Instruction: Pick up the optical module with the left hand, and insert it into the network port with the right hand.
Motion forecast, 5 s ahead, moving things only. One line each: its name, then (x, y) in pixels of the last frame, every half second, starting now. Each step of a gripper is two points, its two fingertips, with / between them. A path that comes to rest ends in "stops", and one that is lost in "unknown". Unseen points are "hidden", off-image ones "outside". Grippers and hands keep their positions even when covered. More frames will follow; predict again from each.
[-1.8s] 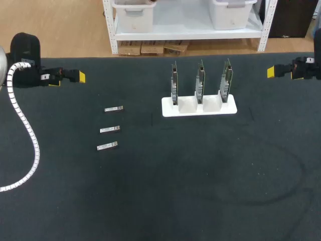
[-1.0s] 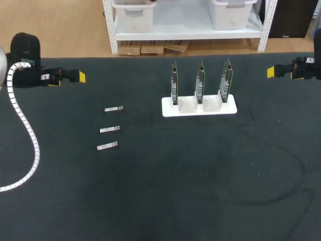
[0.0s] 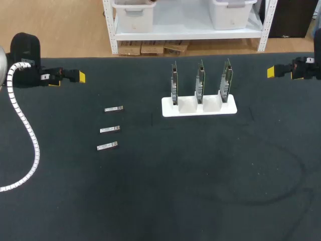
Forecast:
robot's left gripper: (59, 83)/(82, 80) (59, 82)/(83, 80) (58, 79)/(78, 91) (59, 74)/(76, 88) (59, 72)/(76, 89) (71, 74)/(77, 98) (88, 78)/(87, 100) (95, 87)/(96, 109) (97, 91)/(98, 115) (102, 93)/(104, 115) (105, 95)/(108, 116)

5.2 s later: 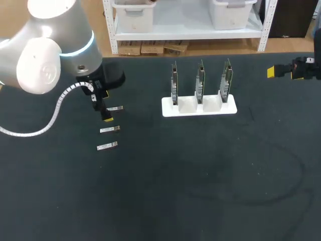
silver optical module: (114, 109) (114, 109) (114, 109) (114, 109) (114, 109) (114, 109) (114, 109) (114, 100) (107, 76) (95, 45) (98, 41)
robot's left gripper: (106, 97)/(109, 119) (106, 100)/(109, 121) (108, 99)/(111, 120) (106, 97)/(109, 119) (105, 99)/(108, 120) (106, 100)/(109, 121) (106, 106)/(107, 117) (106, 109)/(107, 112) (100, 77)/(101, 79) (88, 53)/(90, 55) (88, 51)/(90, 53)

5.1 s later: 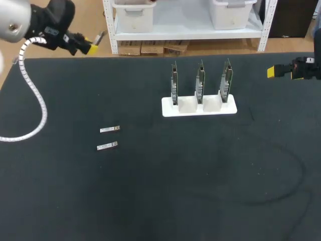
silver optical module: (99, 40) (115, 33) (117, 32) (129, 33) (155, 34) (161, 40) (167, 43) (172, 45) (174, 46) stops
robot's left gripper: (93, 47)/(95, 49) (113, 43)/(115, 45) (114, 42)/(116, 44) (132, 40)/(133, 43) (154, 44)/(155, 46) (160, 50)/(161, 52) (166, 52)/(167, 55) (171, 54)/(171, 56) (173, 55)/(174, 58) stops

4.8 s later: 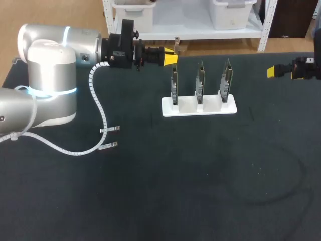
robot's right gripper: (270, 75)/(292, 76) (270, 75)/(292, 76) (270, 75)/(292, 76) (270, 75)/(292, 76) (270, 75)/(292, 76) (270, 75)/(292, 76) (270, 75)/(292, 76) (267, 69)/(289, 67) (237, 57)/(256, 45) (239, 56)/(255, 45) (214, 44)/(223, 23)

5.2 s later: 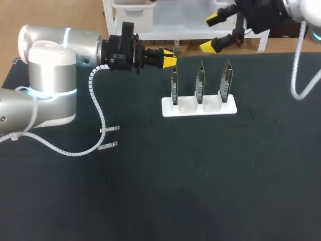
robot's left gripper: (175, 58)/(176, 60) (175, 58)/(176, 60) (175, 58)/(176, 60) (175, 58)/(176, 60) (175, 58)/(176, 60) (175, 58)/(176, 60) (175, 58)/(176, 60) (175, 58)/(176, 60) (175, 58)/(176, 60) (175, 57)/(176, 61) (175, 51)/(176, 68)
robot's right gripper: (203, 47)/(208, 24) (196, 53)/(191, 32) (190, 54)/(182, 39) (189, 53)/(182, 38) (182, 57)/(179, 40) (174, 56)/(174, 38) (175, 54)/(175, 35) (175, 54)/(174, 35) (175, 50)/(174, 41) (176, 46)/(176, 44) (180, 47)/(179, 44)

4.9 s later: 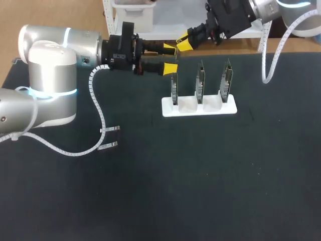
silver optical module: (178, 51) (180, 54) (181, 55) (179, 56) (179, 57) (179, 58) (177, 60) (174, 61) stops
robot's left gripper: (175, 52)/(176, 67) (173, 47)/(174, 67) (170, 49)/(172, 70) (164, 54)/(167, 75) stops
robot's right gripper: (179, 47)/(179, 44) (182, 50)/(182, 47) (182, 50)/(182, 47) (180, 51)/(180, 48) (180, 52)/(179, 49) (180, 53)/(179, 50) (178, 56)/(177, 53) (175, 57)/(174, 54) stops

